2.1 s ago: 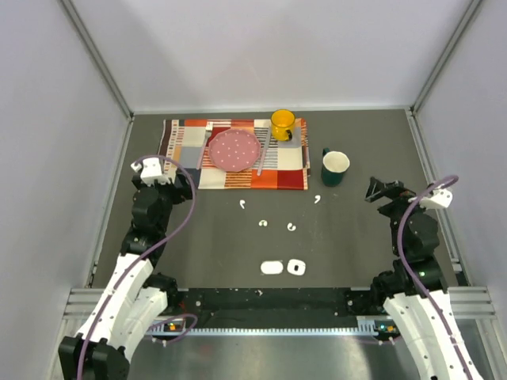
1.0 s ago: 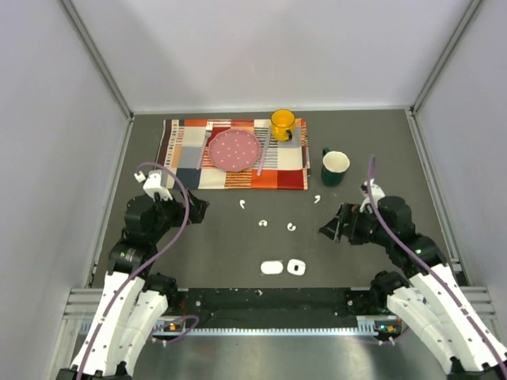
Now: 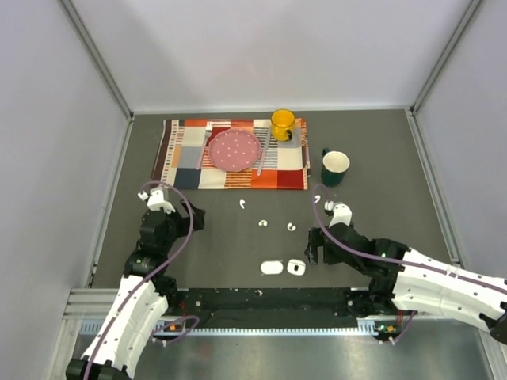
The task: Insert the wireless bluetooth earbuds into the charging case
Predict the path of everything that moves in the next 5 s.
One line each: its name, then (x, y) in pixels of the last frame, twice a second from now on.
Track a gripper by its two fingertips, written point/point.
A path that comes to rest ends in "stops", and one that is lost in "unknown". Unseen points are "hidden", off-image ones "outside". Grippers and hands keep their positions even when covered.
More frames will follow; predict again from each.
robot's right gripper: (307, 251)/(330, 247) (303, 258)/(322, 249) (291, 266)/(312, 259) (291, 271)/(309, 257) (289, 277)/(304, 262) (297, 264)/(307, 257) (295, 259)/(307, 254) (291, 256)/(310, 245) (291, 264)/(308, 250) stops

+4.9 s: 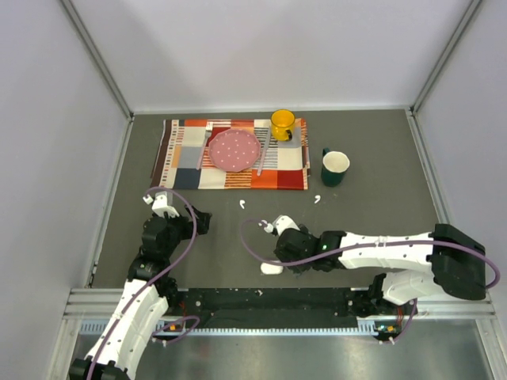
white earbud charging case: hidden hidden hidden hidden hidden hidden hidden hidden (285, 238) (280, 232) (277, 227)
robot's left gripper: (188, 218)/(209, 213) (188, 218)/(209, 213) (188, 218)/(209, 213) (188, 218)/(209, 213) (188, 218)/(209, 213) (188, 218)/(209, 213) (188, 218)/(209, 213) (191, 218)/(212, 215) (210, 208)/(227, 209) (242, 226)/(254, 238) (260, 219)/(275, 231)
robot's right gripper: (293, 264)/(307, 249) (295, 265)/(307, 252) (292, 263)/(305, 254) (290, 262)/(304, 250) (288, 264)/(301, 253) (291, 266)/(304, 255) (292, 265)/(303, 257) (292, 257)/(302, 249) (284, 242)/(292, 231) (274, 232)/(280, 219) (275, 234)/(280, 221)

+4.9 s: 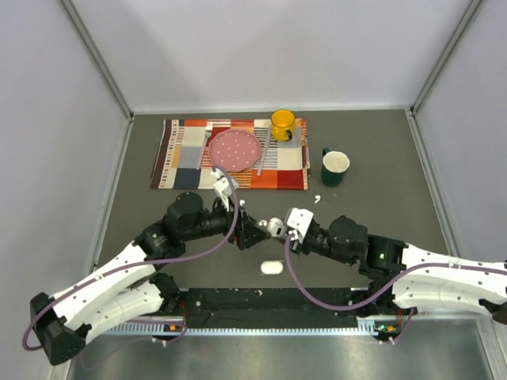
white earbud charging case: (276, 227) (280, 227) (282, 228) (283, 228) (274, 223) (257, 214) (249, 206) (253, 203) (251, 201) stops
robot's left gripper: (255, 221)/(269, 234) (269, 222)/(280, 231) (275, 226)/(284, 234) (281, 230)/(286, 234) (278, 226)/(283, 230) (251, 215)/(256, 221) (248, 203)/(253, 210) (252, 197)/(257, 205) (250, 195)/(255, 203) (250, 195)/(255, 202) (250, 191)/(259, 203)
robot's right gripper: (274, 234)/(280, 221) (276, 235)/(282, 222) (279, 235)/(285, 222) (279, 236)/(285, 222) (277, 238)/(289, 216) (281, 228)/(300, 212) (270, 192)/(285, 192) (253, 196)/(260, 205) (251, 193)/(253, 200) stops

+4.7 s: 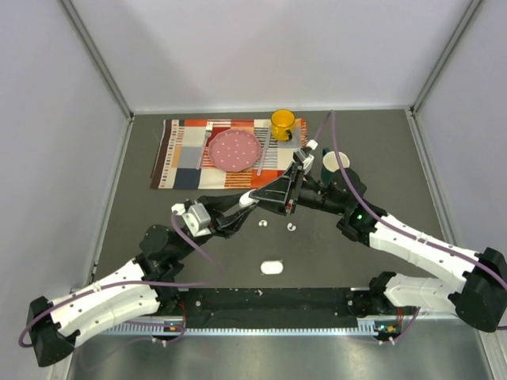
white earbud charging case: (249, 199) (248, 199) (248, 199) (247, 199) (241, 201) (241, 208) stops
robot's left gripper: (249, 193)/(256, 203) (252, 193)/(259, 202) (254, 194)/(259, 201) (254, 194)/(259, 201) (246, 195)/(250, 202) (249, 203)/(252, 211) (253, 206)/(256, 214) (254, 206)/(257, 214) (254, 206)/(257, 214) (256, 210)/(258, 219) (251, 206)/(254, 214)
robot's right gripper: (251, 194)/(252, 200) (250, 195)/(251, 201) (250, 195)/(251, 200) (251, 194)/(252, 201) (259, 190)/(268, 190) (259, 199)/(273, 187) (253, 207)/(267, 193) (251, 208)/(266, 193) (250, 204)/(266, 191) (248, 195)/(265, 183) (260, 179)/(277, 170)

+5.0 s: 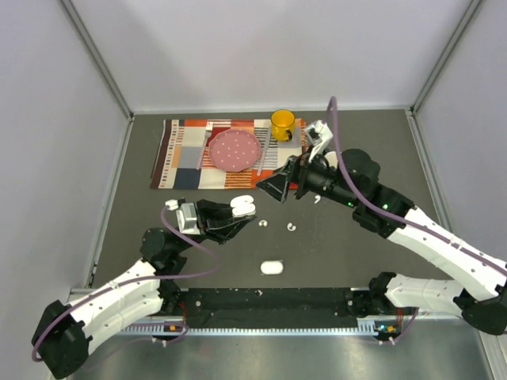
robot's right gripper: (257, 182)/(274, 171) (286, 181)/(309, 184) (306, 192)/(330, 199) (315, 194)/(337, 207) (320, 196)/(335, 205) (319, 196)/(331, 202) (317, 193)/(327, 198) (318, 197)/(327, 200) (317, 195)/(327, 199) (312, 191)/(333, 197) (315, 178)/(336, 183)

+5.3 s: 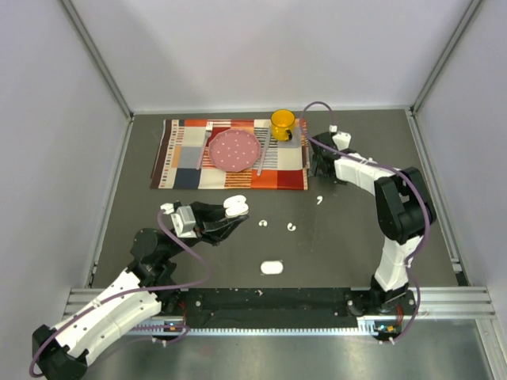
dark green mug: hidden (330, 160) (325, 150) (323, 147) (324, 147) (323, 149) (325, 151) (333, 155) (344, 155) (346, 156) (353, 155)
robot's right gripper: (320, 174)/(341, 179) (322, 163)/(344, 169) (324, 162)/(344, 168) (326, 150)/(347, 158) (317, 128)/(337, 136) (311, 129)/(333, 135) (318, 138)/(339, 142) (332, 156)/(351, 162) (343, 158)/(361, 169) (346, 155)/(363, 171) (360, 145)/(375, 161)

